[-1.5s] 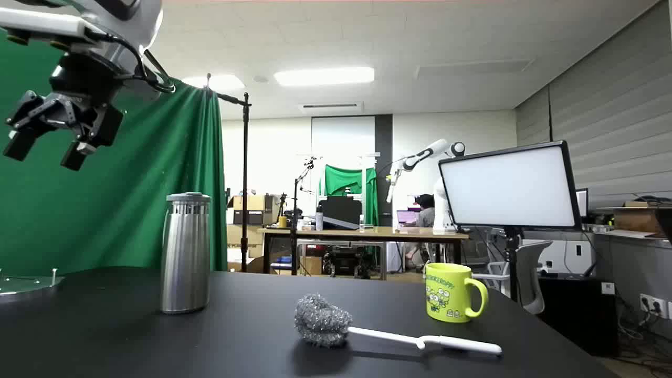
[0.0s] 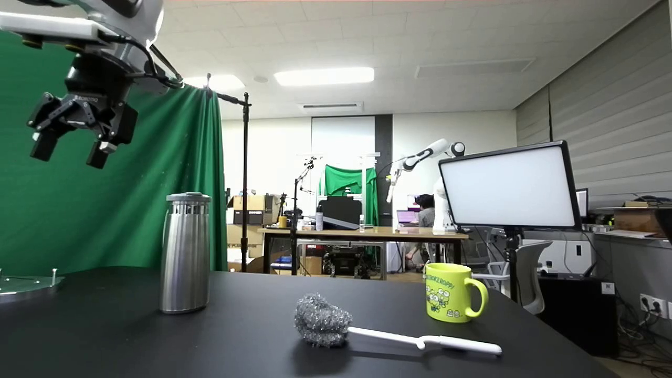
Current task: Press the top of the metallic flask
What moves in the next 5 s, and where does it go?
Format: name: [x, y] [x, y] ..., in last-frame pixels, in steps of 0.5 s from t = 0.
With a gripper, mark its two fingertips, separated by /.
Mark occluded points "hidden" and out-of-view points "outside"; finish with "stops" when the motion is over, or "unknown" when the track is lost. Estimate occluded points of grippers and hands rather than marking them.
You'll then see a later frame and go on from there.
gripper: [41, 159]/[94, 166] [113, 141]/[160, 142] [159, 130]/[193, 129] [185, 146]/[196, 146] [191, 161]/[195, 161] [190, 172]/[193, 172] [190, 180]/[193, 180] [188, 190]/[191, 190] [187, 194]/[190, 194] [187, 194]/[190, 194] [192, 192]/[196, 192]

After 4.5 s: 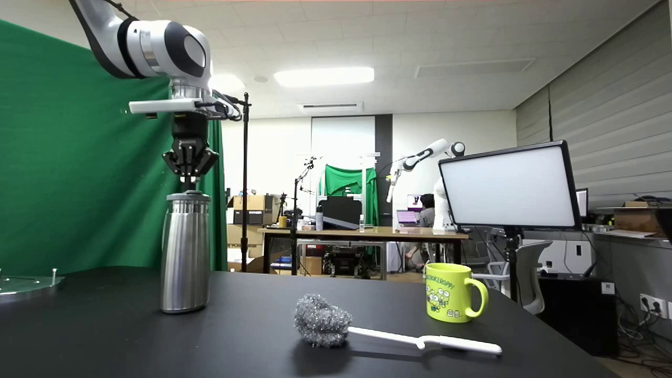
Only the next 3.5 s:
gripper: [187, 194]/[190, 194] [193, 192]/[196, 192] [192, 193]/[195, 193] [191, 193]/[194, 193] [191, 193]/[194, 193] [178, 195]/[198, 193] [165, 173]/[193, 169] [152, 149]/[188, 144]

